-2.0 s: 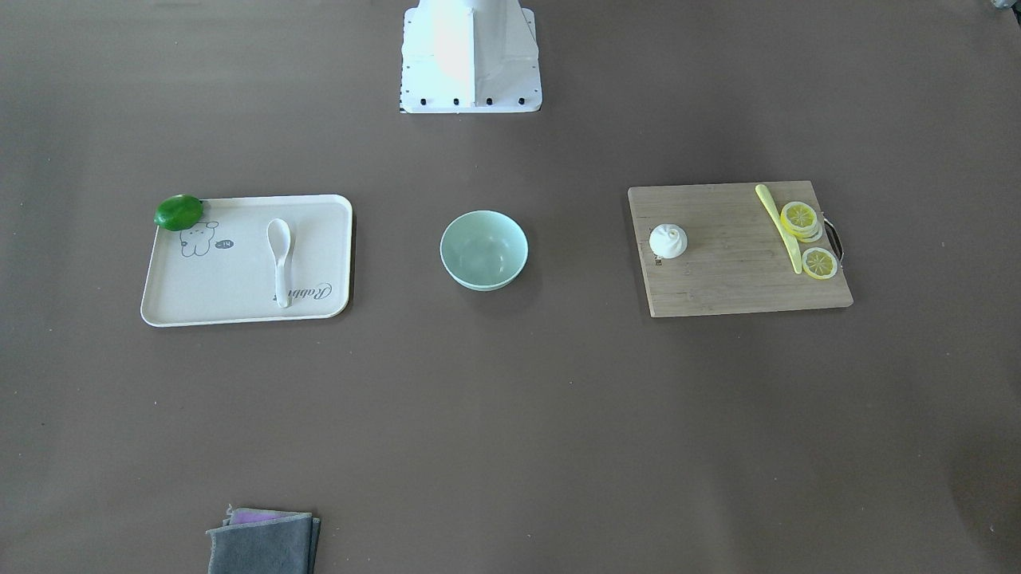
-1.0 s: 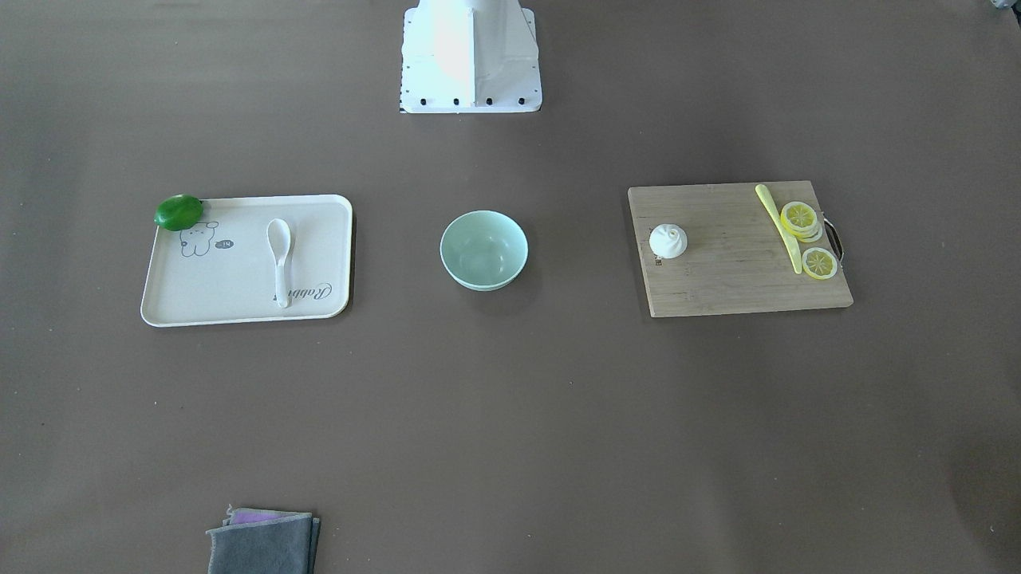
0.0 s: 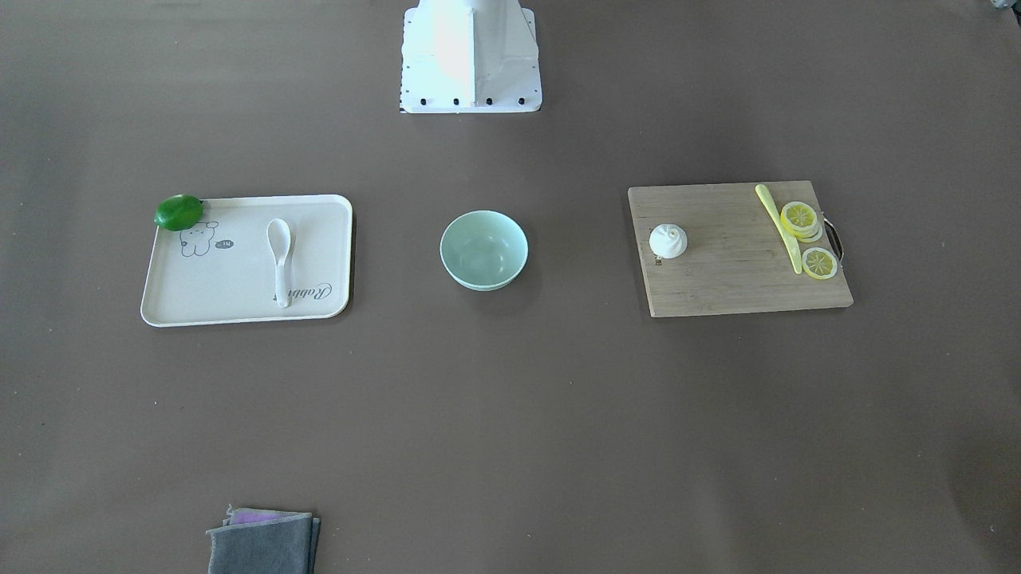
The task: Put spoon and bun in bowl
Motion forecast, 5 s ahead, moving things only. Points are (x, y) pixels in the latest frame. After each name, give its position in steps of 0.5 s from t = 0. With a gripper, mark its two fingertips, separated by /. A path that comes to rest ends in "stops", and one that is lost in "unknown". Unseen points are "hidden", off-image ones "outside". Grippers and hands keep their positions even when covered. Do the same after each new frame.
white ceramic spoon: (279, 260) (279, 260) (279, 260) (279, 260) (279, 260) (279, 260) (279, 260) (279, 260) (280, 261) (282, 261) (310, 256)
robot's left gripper: outside outside/(958, 233) (878, 273)/(817, 243) (796, 271)/(740, 243) (768, 275)/(712, 246) (746, 277)/(692, 249) (746, 279)/(692, 251) (747, 279)/(693, 251) (749, 282)/(695, 255) (726, 276)/(675, 250) (699, 264)/(651, 240)
robot's right gripper: outside outside (8, 242)/outside (137, 266)/(79, 287) (271, 270)/(214, 281) (305, 264)/(250, 274) (300, 273)/(259, 279) (298, 276)/(268, 281) (289, 280)/(279, 281) (290, 280)/(280, 282) (311, 278)/(300, 280)

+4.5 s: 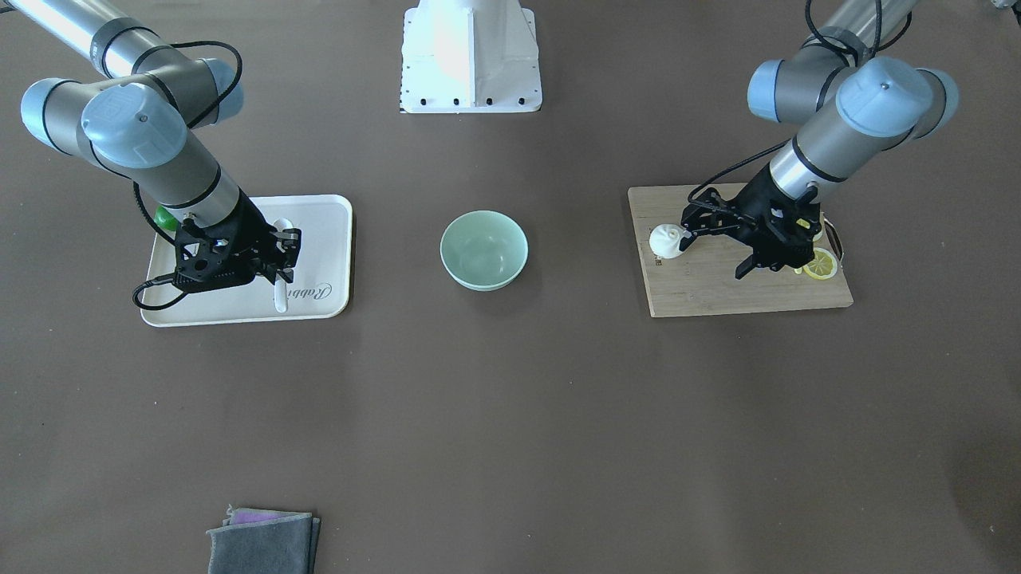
white ceramic spoon: (281, 262) (309, 256) (338, 251) (376, 252) (424, 259) (467, 266) (488, 273) stops
white steamed bun: (668, 241) (668, 241) (668, 241) (673, 237) (681, 230) (688, 225) (685, 228) (637, 227) (588, 226) (540, 225) (513, 237)
robot's left gripper: (727, 276)/(676, 251) (699, 265)/(651, 240) (689, 259)/(651, 239) (666, 243)/(658, 238) (682, 232)/(676, 229) (690, 234)/(686, 232) (692, 238)/(688, 236) (689, 246)/(685, 244) (651, 246)/(646, 243) (538, 237)/(534, 235) (498, 249)/(494, 247)
robot's right gripper: (290, 280)/(280, 282) (310, 278)/(300, 280) (346, 271)/(335, 273) (375, 263)/(364, 265) (433, 257)/(422, 259) (477, 287)/(466, 288) (497, 287)/(487, 289) (499, 282)/(484, 283) (486, 276)/(426, 281) (364, 286)/(297, 294) (270, 285)/(202, 296)

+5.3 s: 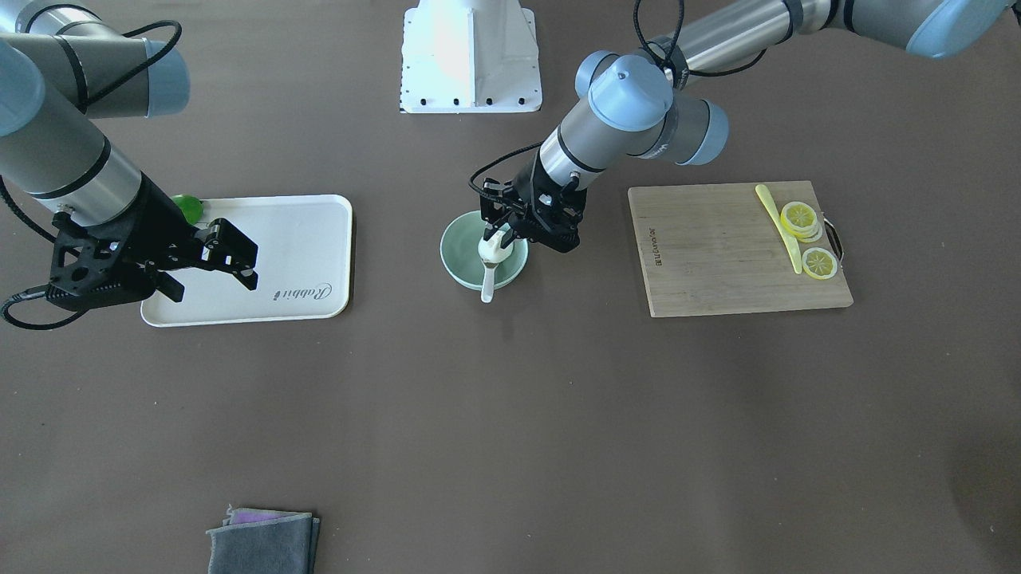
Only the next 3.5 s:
robot's left gripper: (494, 245)/(484, 240) (535, 246)/(482, 223) (755, 281)/(685, 255) outside/(951, 265) outside outside outside outside
robot's right gripper: (251, 284)/(183, 295) (229, 284)/(160, 296) (56, 284)/outside outside outside outside outside outside

